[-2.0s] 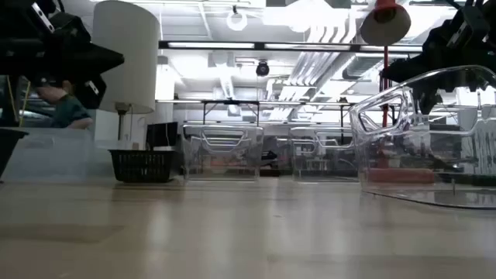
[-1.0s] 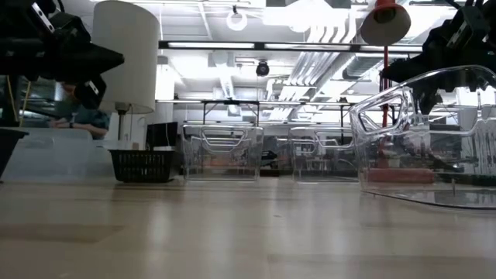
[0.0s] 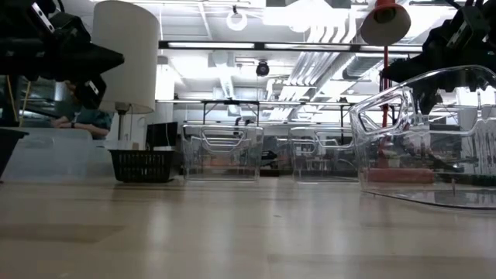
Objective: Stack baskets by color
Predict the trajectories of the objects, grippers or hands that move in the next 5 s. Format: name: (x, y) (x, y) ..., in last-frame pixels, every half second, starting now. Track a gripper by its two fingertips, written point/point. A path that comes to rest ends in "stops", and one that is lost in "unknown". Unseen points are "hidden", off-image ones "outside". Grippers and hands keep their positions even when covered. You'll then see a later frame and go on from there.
robot's right gripper: (383, 74)/(383, 74) (383, 74)/(383, 74) (382, 74)/(382, 75) outside outside outside outside outside outside outside outside

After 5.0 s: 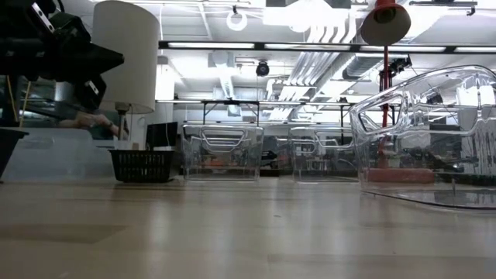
black slotted basket: hidden hidden hidden (279, 41) (277, 64) (276, 75) (271, 70) (267, 69) (263, 68) (254, 67) (230, 72)
robot's left gripper: (123, 59)/(123, 59) (123, 59)/(123, 59) (123, 59)/(123, 59) (129, 30)/(129, 30) (140, 12)/(139, 10) (191, 25)/(192, 11) (216, 34)/(207, 20) (231, 47)/(224, 36) (226, 57)/(216, 47) (222, 59)/(220, 57) (217, 65)/(217, 65)
robot's right gripper: outside outside outside (288, 11)/(288, 11) (285, 44)/(285, 44) (280, 54)/(280, 54) (283, 45)/(283, 45) (280, 48)/(280, 48) (276, 43)/(276, 43) (274, 43)/(274, 43) (286, 40)/(282, 42)

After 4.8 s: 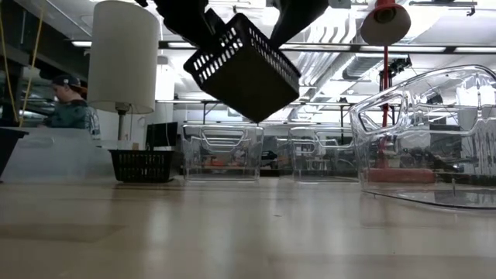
black slotted basket: (244, 67) (208, 80) (164, 90) (130, 104) (139, 131) (142, 151) (139, 163) stops
black slotted basket: (5, 153) (5, 153) (5, 153) (5, 153) (5, 153) (5, 153) (5, 153) (5, 153) (5, 153) (5, 153) (25, 111)
clear plastic bin: (222, 153) (212, 153) stops
robot's left gripper: (221, 56)/(221, 56) (193, 66)/(193, 66) (149, 27)/(149, 27) (145, 97)/(145, 97) (146, 130)/(146, 130) (148, 138)/(148, 138) (147, 120)/(147, 122) (130, 44)/(122, 21) (0, 101)/outside outside outside
robot's right gripper: (273, 47)/(273, 48) (304, 35)/(301, 37) (328, 58)/(328, 59) (323, 58)/(325, 58) (320, 57)/(323, 57) (318, 56)/(321, 57) (316, 55)/(319, 56) (320, 55)/(322, 58) (316, 54)/(319, 56) stops

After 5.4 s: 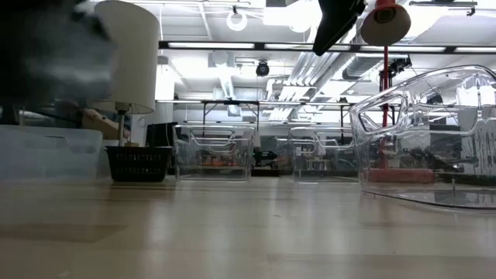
black slotted basket: (45, 68) (126, 87) (142, 110) (146, 120) (143, 124) (142, 128) (141, 151) (140, 160) stops
robot's left gripper: (76, 75)/(75, 74) (142, 72)/(142, 72) (167, 97)/(167, 97) (159, 106)/(159, 106) (155, 110)/(155, 110) (155, 110)/(154, 110) (155, 106)/(154, 107) (177, 80)/(180, 76) (218, 36)/(224, 21) (183, 3)/outside (172, 1)/outside
robot's right gripper: (315, 53)/(318, 56) (310, 50)/(314, 54) (310, 50)/(315, 55) (310, 50)/(316, 55) (310, 50)/(316, 55) (309, 50)/(315, 55) (309, 50)/(315, 55) (309, 50)/(315, 54) (309, 50)/(315, 55) (307, 49)/(313, 53) (306, 47)/(312, 53)

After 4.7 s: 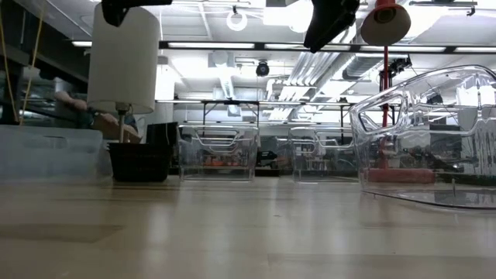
frosted white plastic bin: (51, 154) (51, 154) (51, 154) (51, 154) (50, 153) (49, 150) (53, 104) (43, 57) (3, 36) hidden hidden
robot's left gripper: outside (155, 24)/(156, 2) (69, 110)/(71, 103) (71, 132)/(72, 128) (64, 153)/(58, 154) (52, 158)/(52, 158) (61, 93)/(61, 93) outside outside outside outside
robot's right gripper: (306, 48)/(312, 53) (306, 47)/(312, 53) (306, 47)/(312, 53) (305, 47)/(311, 53) (305, 47)/(311, 53) (305, 47)/(311, 52) (303, 46)/(310, 52) (300, 44)/(308, 51) (297, 43)/(306, 49) stops

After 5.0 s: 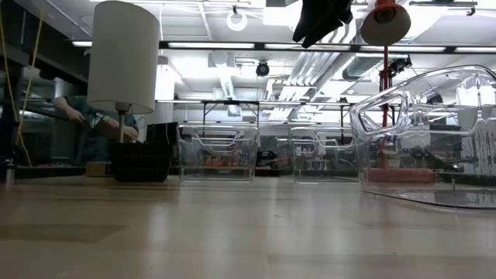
frosted white plastic bin: hidden (2, 71) (6, 84) (11, 102) (13, 110) (12, 137) (12, 137) (14, 135) (20, 122) (26, 104) (27, 129)
frosted white plastic bin: hidden hidden hidden (7, 153) (12, 153) (14, 154) (14, 154) (15, 154) (20, 154) (26, 153) (28, 153)

